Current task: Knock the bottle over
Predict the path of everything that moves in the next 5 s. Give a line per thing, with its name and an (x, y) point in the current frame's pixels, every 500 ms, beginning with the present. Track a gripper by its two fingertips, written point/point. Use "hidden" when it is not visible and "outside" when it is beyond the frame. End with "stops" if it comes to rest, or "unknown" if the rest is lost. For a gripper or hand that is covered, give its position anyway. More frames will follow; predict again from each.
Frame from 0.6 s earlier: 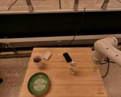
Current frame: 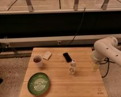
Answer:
robot's right gripper: (93, 70)/(89, 56) (93, 70)/(89, 56) (93, 70)/(89, 56) (88, 70)/(84, 57) (85, 71)/(81, 58) (83, 72)/(78, 59) (80, 72)/(75, 59) (78, 72)/(73, 59) (77, 72)/(72, 60) (76, 72)/(70, 60) (76, 72)/(70, 60)

